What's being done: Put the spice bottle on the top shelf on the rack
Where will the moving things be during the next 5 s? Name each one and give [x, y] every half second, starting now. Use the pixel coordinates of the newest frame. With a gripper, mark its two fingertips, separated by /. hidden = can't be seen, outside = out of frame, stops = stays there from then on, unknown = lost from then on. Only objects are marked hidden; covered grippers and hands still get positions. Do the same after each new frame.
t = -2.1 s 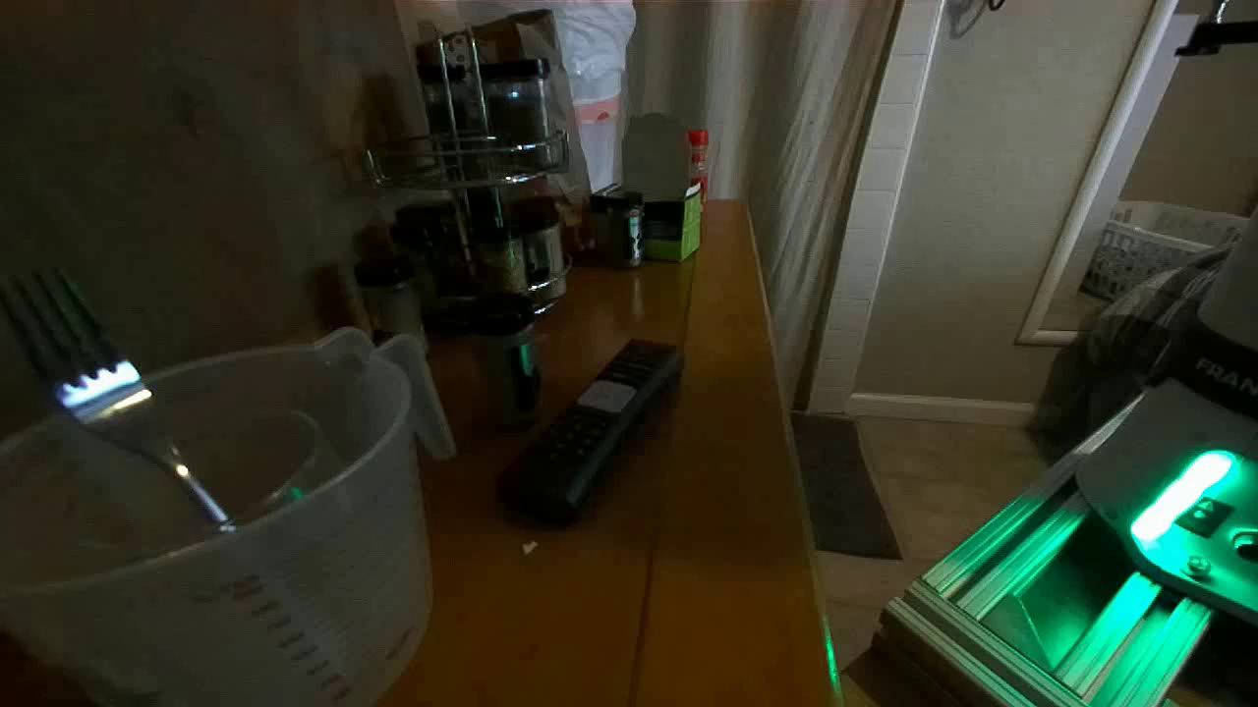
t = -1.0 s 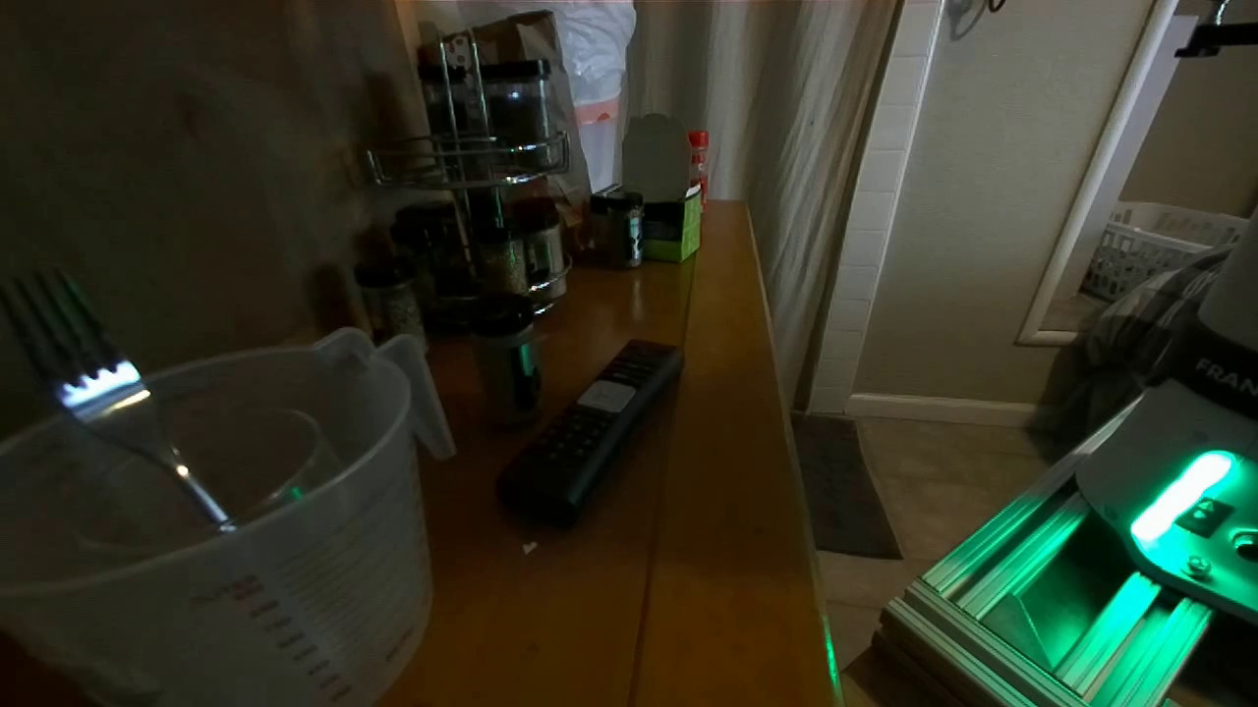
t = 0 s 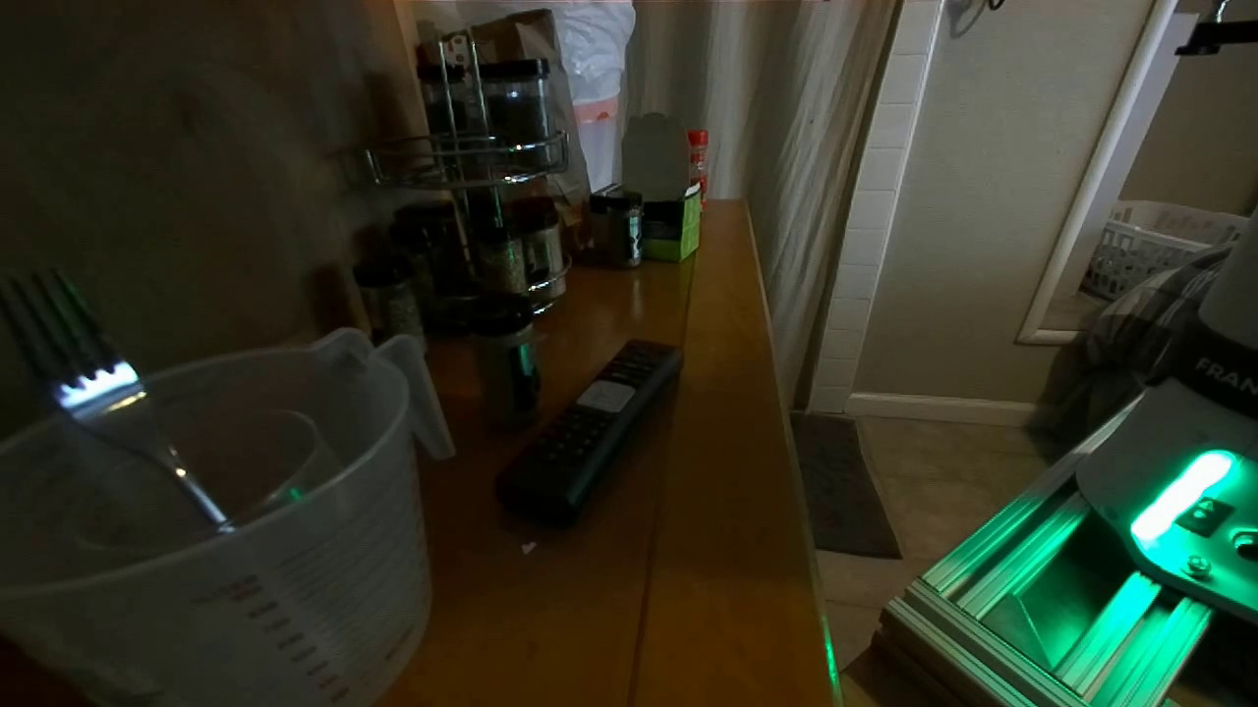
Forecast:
spice bottle with black lid: [505, 361] [505, 361] [505, 361] [505, 361] [505, 361] [505, 361] [505, 361] [506, 361] [507, 358] [494, 307] [473, 186]
gripper: outside [684, 64]/[666, 50] [613, 105]/[593, 109] [602, 143]/[567, 161] [600, 213]/[559, 262] [557, 265]/[513, 319] [514, 311]/[464, 360] [518, 313]/[469, 362] [533, 325]/[503, 359] [526, 309]/[502, 338] [484, 85]/[459, 98]

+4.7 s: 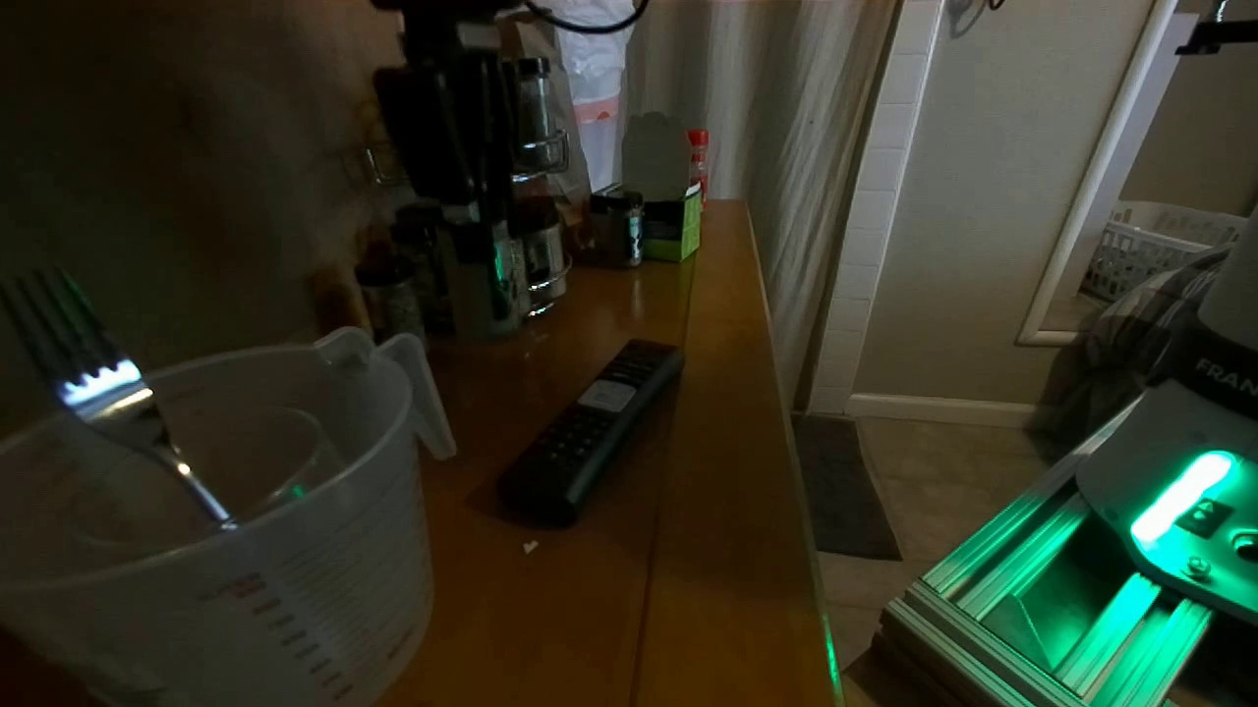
spice bottle with black lid: [482, 263] [465, 119] [489, 61] [534, 44] [531, 53] [525, 64] [525, 73] [524, 82] [515, 102] [507, 116] [507, 116]
gripper: [501, 234]/[479, 258] [488, 67]/[463, 77] [516, 33]/[477, 40] [561, 9]/[513, 18] [575, 56]/[523, 67] [556, 43]/[504, 48] [560, 61]/[512, 66] [551, 69]/[503, 74] [552, 85]/[495, 90] [560, 34]/[464, 43] outside

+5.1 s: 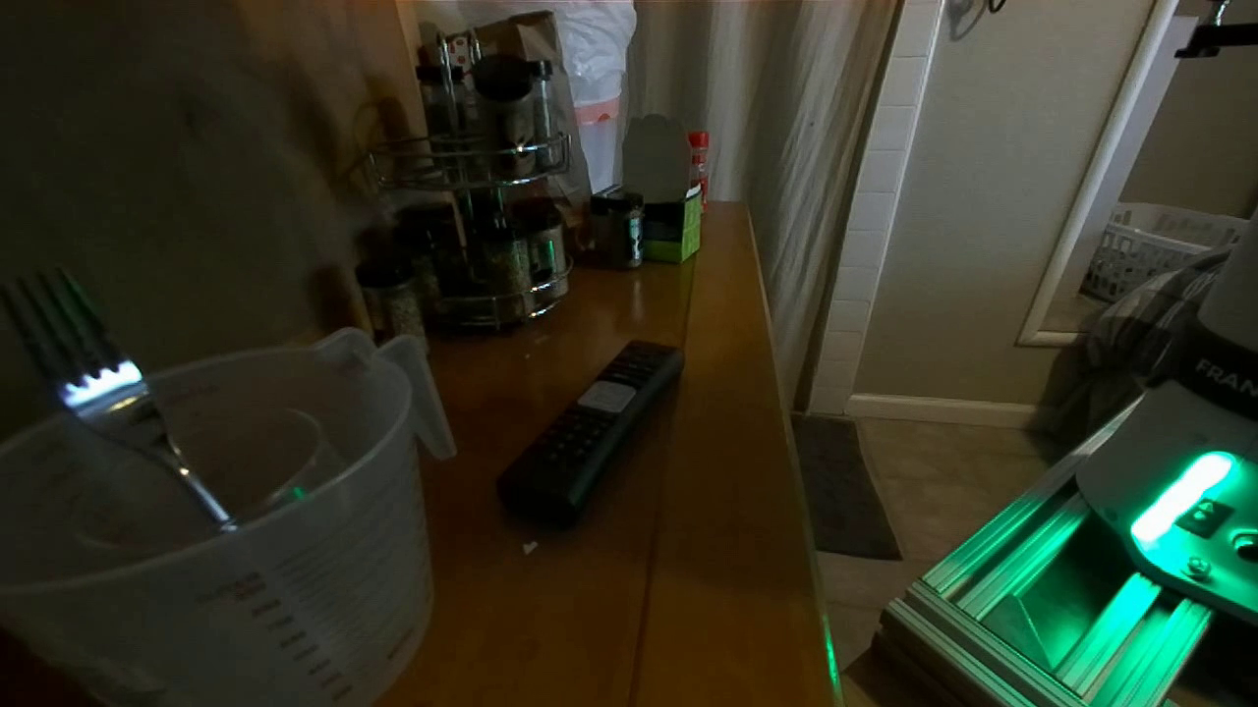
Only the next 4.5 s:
gripper: outside [582, 17]/[546, 49] [577, 4]/[555, 52] outside/[531, 51] [557, 16]/[542, 86] [545, 12]/[526, 88] [547, 8]/[524, 86] [547, 6]/[519, 84] outside/[465, 18] outside

